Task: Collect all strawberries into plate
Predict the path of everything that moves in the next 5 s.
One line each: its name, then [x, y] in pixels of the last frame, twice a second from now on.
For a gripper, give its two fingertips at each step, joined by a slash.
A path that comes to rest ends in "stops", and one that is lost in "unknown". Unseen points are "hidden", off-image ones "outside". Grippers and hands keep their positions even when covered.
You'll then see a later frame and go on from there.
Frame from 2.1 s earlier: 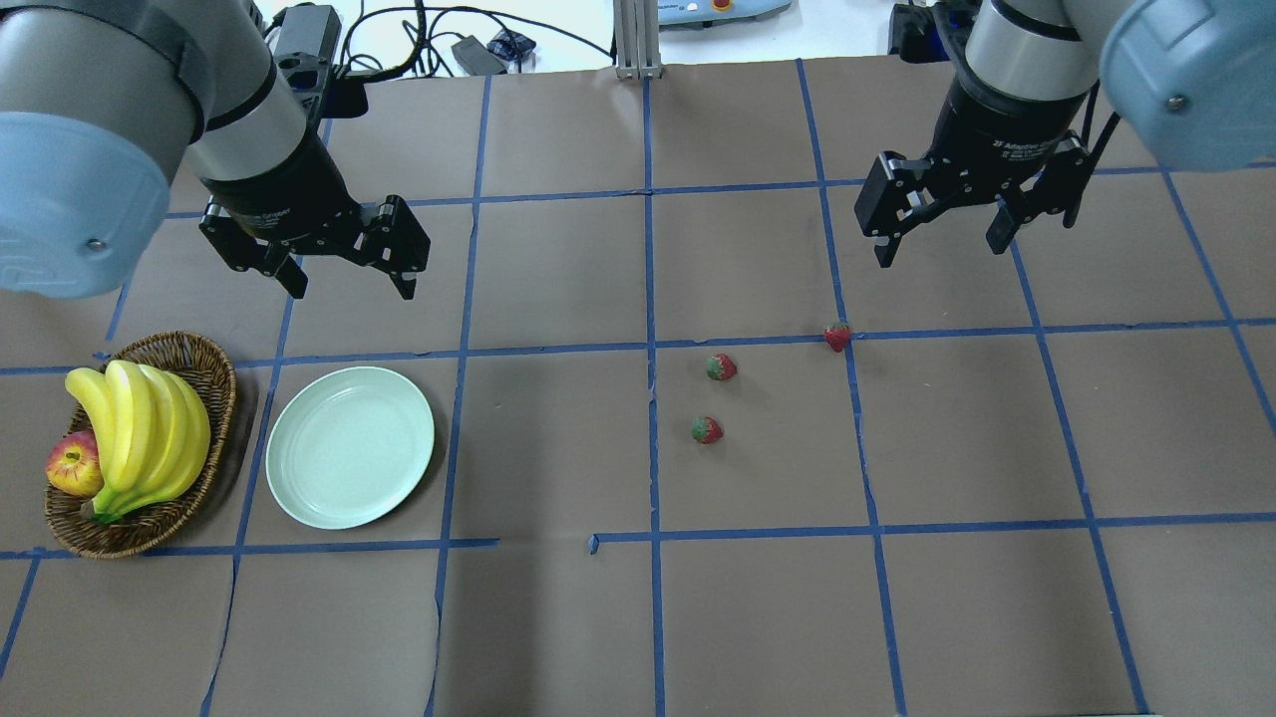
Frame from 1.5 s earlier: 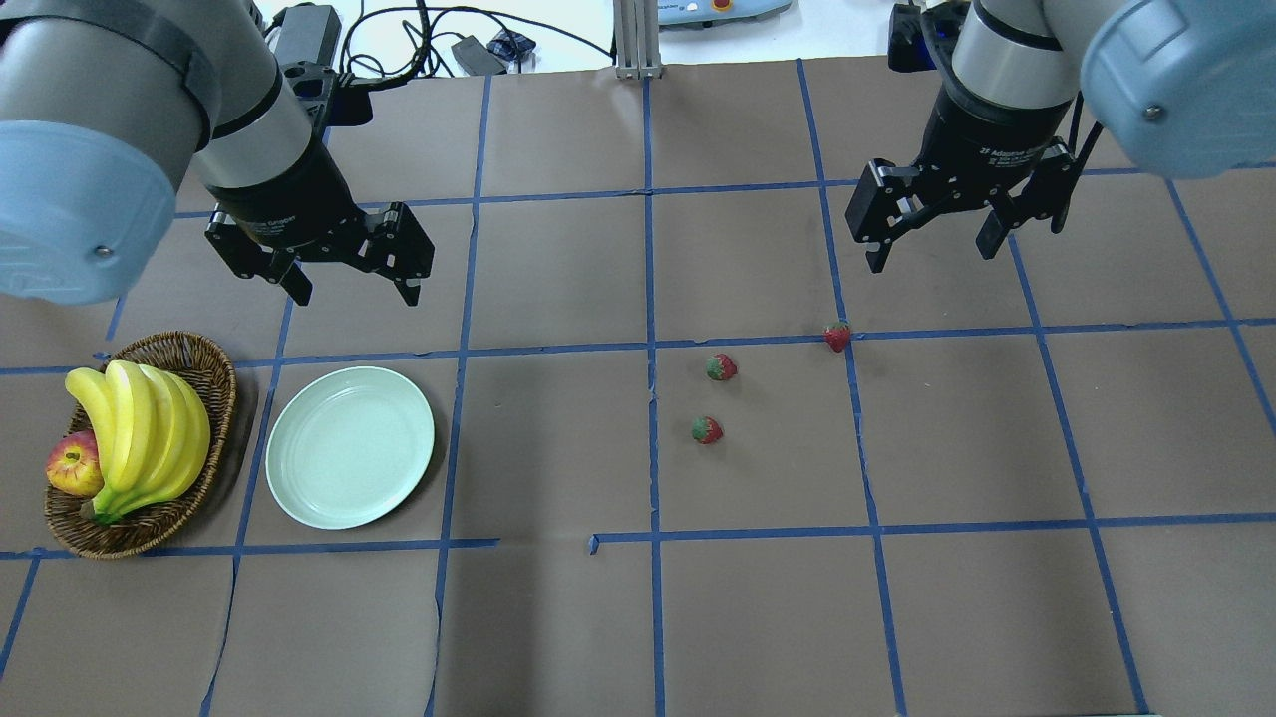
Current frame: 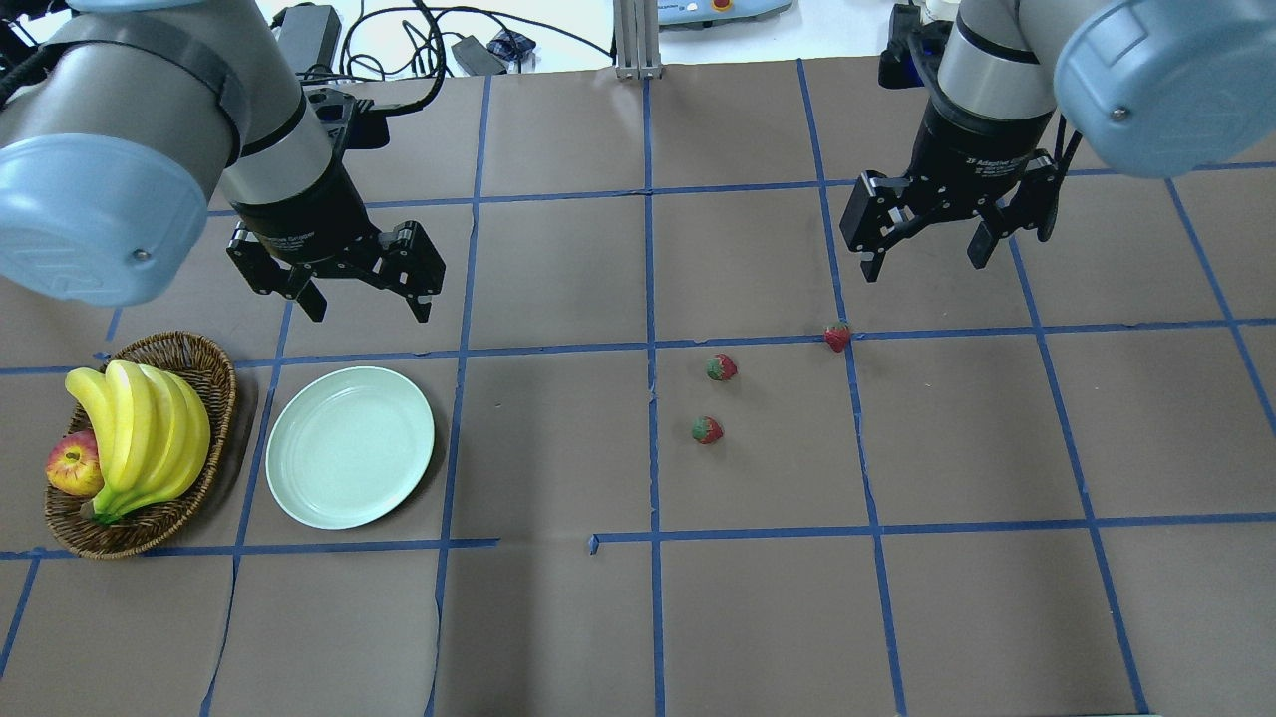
robot's right gripper: [871, 274]/[969, 262] [855, 279]/[947, 267] [829, 295]/[908, 280] [815, 337]/[883, 317] [810, 355]/[875, 336] [807, 356]/[870, 337] [807, 355]/[868, 337] [816, 356]/[857, 343] [840, 344]/[856, 338] [856, 287]/[875, 281] [768, 272]/[787, 267]

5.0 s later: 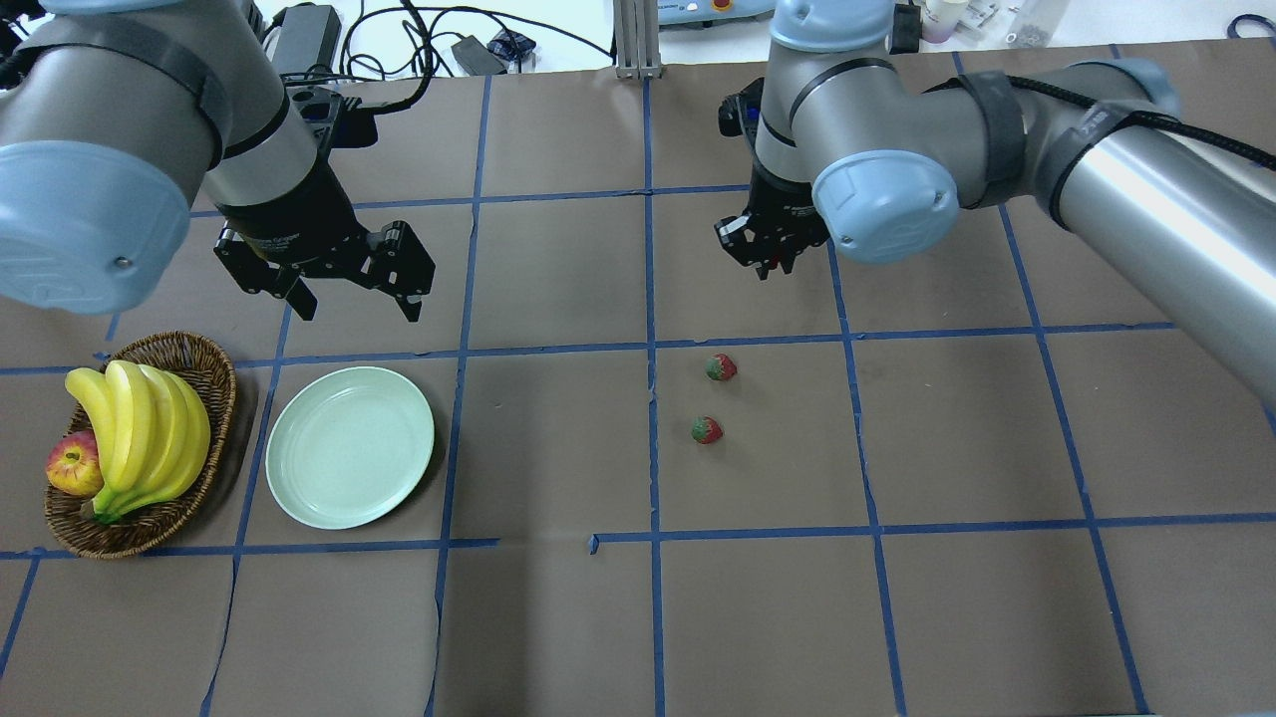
red strawberry: hidden hidden [620, 348] [616, 368] [608, 391] stops
robot's right gripper: [766, 272]/[786, 267] [653, 323]/[672, 319] [614, 366]/[632, 363] [610, 387]/[627, 383] [600, 403]/[630, 395] [587, 378]/[658, 362] [680, 307]/[752, 290] [720, 326]/[791, 312] [705, 362]/[774, 351] [691, 366]/[759, 356] [695, 369]/[755, 359]

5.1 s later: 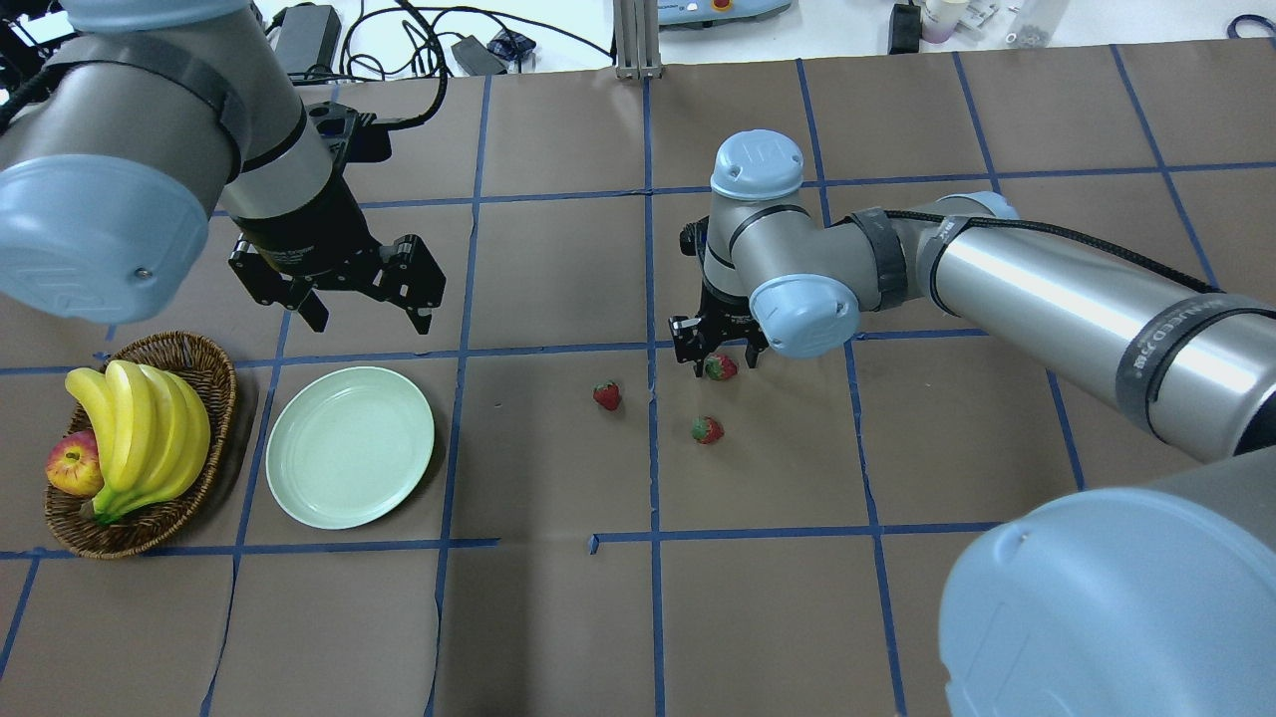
red strawberry: [722, 366] [723, 362] [720, 329] [680, 319] [611, 365] [574, 400] [578, 418] [583, 429] stops
robot's right gripper: [698, 370]/[752, 361] [711, 369]/[739, 365] [718, 328]/[747, 322] [667, 322]/[698, 315] [593, 375]/[624, 367] [558, 409]/[589, 402] [559, 422]/[592, 414] [551, 426]/[599, 414] [558, 400]/[631, 382] [648, 387]/[721, 362] [686, 431]/[754, 400]

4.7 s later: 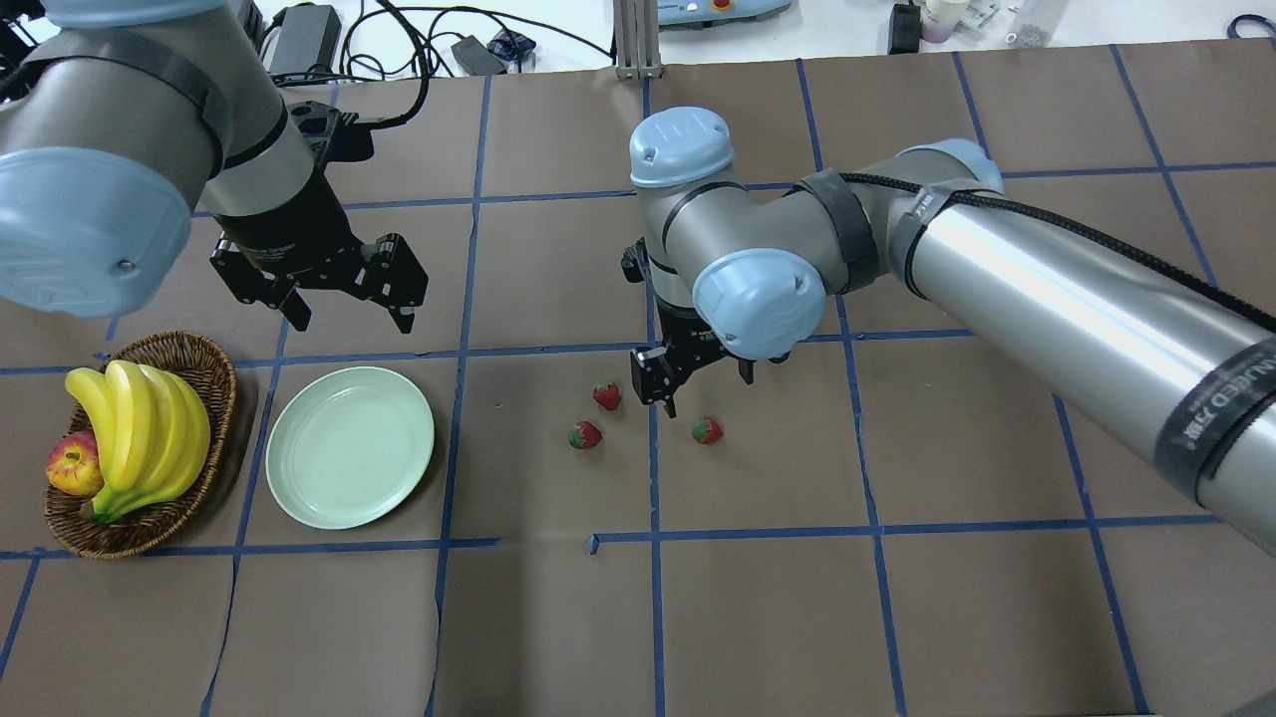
red strawberry: [706, 430] [706, 430] [706, 430] [706, 430] [707, 425] [700, 389] [678, 367] [640, 390] [605, 420] [602, 427] hidden
robot's right gripper: [673, 411]/[744, 381] [687, 439]/[753, 408] [672, 455]/[737, 427] [680, 457]/[733, 434] [706, 448]/[726, 439] [706, 409]/[720, 403] [686, 382]/[698, 376] [647, 411]/[659, 405] [609, 440]/[621, 434] [604, 446]/[616, 441] [593, 449]/[627, 434]

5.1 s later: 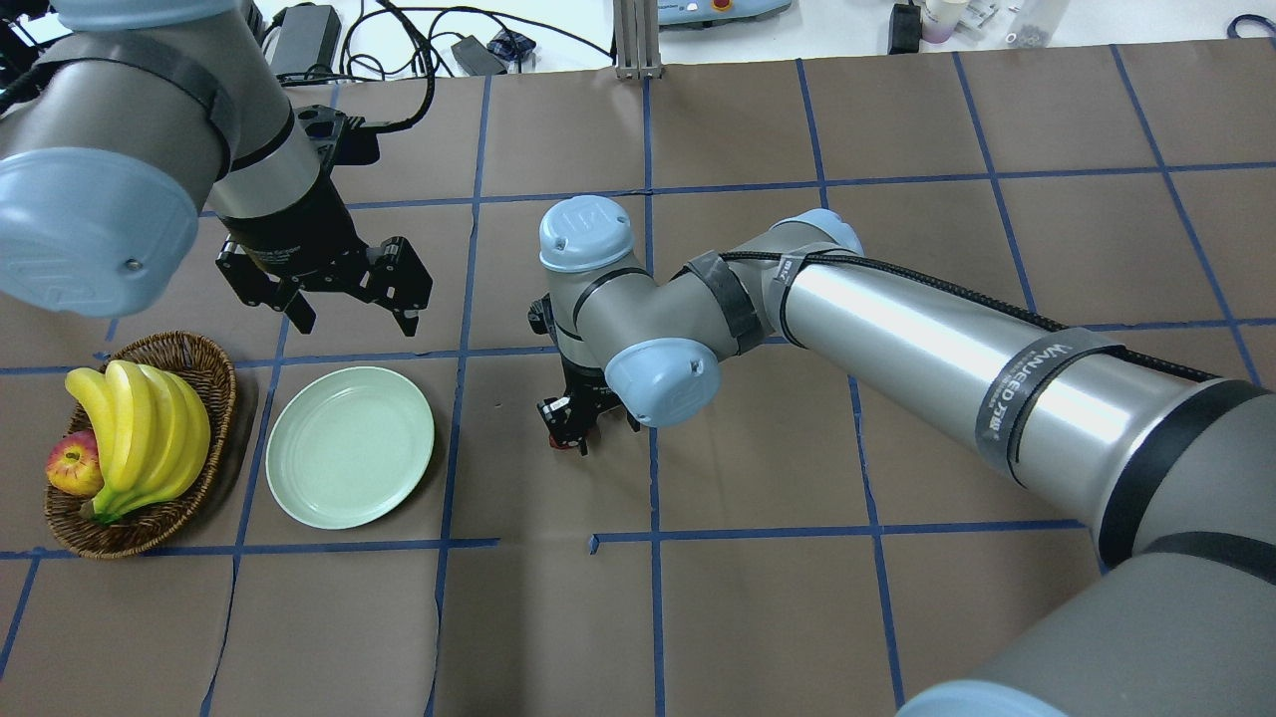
robot's left gripper: [316, 327]/[410, 328] [316, 327]/[410, 328] [317, 327]/[411, 328] [335, 327]/[427, 326] [381, 319]/[469, 311] [455, 333]/[534, 322] [512, 351]/[585, 341] [554, 360]/[623, 357] [577, 378]/[641, 376] [587, 387]/[644, 386] [588, 398]/[639, 397]
robot's right gripper: [587, 448]/[632, 428] [588, 426]/[657, 397] [656, 378]/[733, 353] [782, 289]/[872, 271] [829, 246]/[927, 231] [838, 237]/[937, 222] [847, 243]/[945, 228] [848, 249]/[945, 235] [848, 250]/[945, 236] [847, 250]/[943, 236] [845, 262]/[939, 248]

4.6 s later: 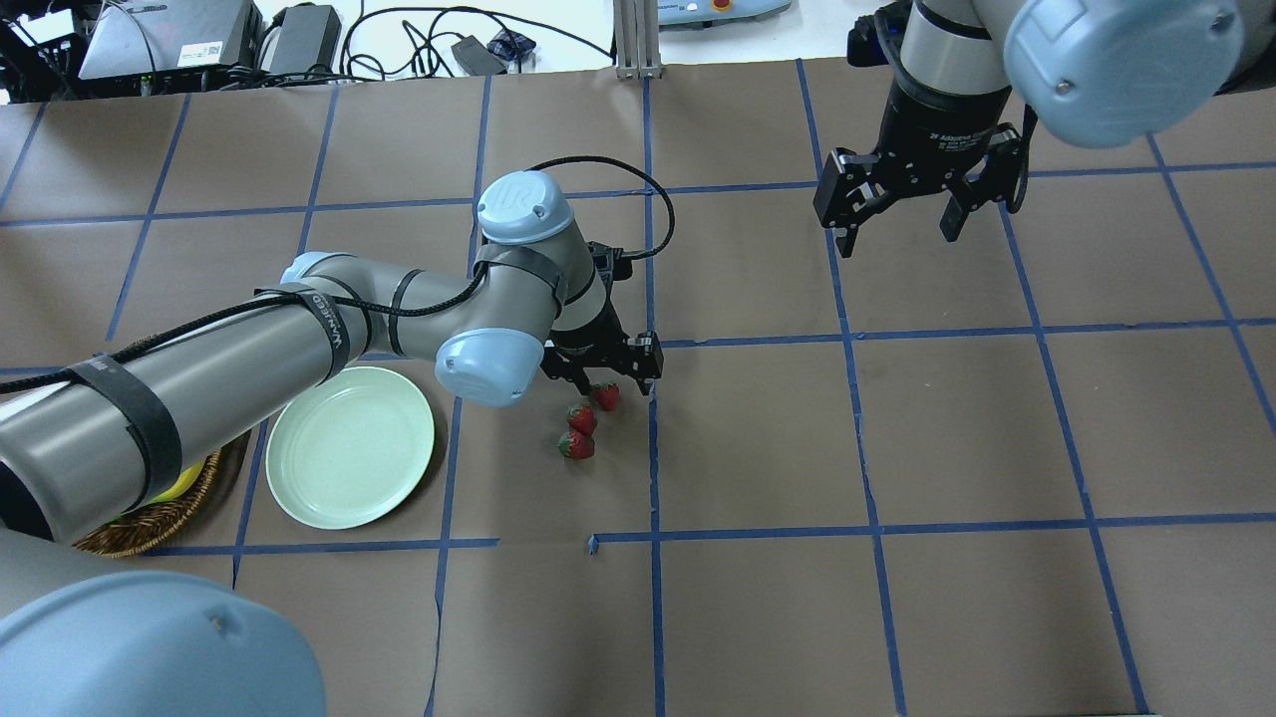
red strawberry: [608, 396] [610, 392] [611, 388] [595, 367] [525, 334] [394, 343] [317, 383] [321, 424] [329, 440] stops
robot's left gripper: [588, 389]/[644, 388] [589, 400]/[637, 400] [600, 404]/[625, 403] [601, 381]/[622, 381] [529, 343]/[552, 342] [376, 346]/[399, 347] [298, 397]/[320, 399] [304, 429]/[328, 431] [286, 393]/[357, 401] [395, 357]/[470, 355] [501, 369]/[568, 353]

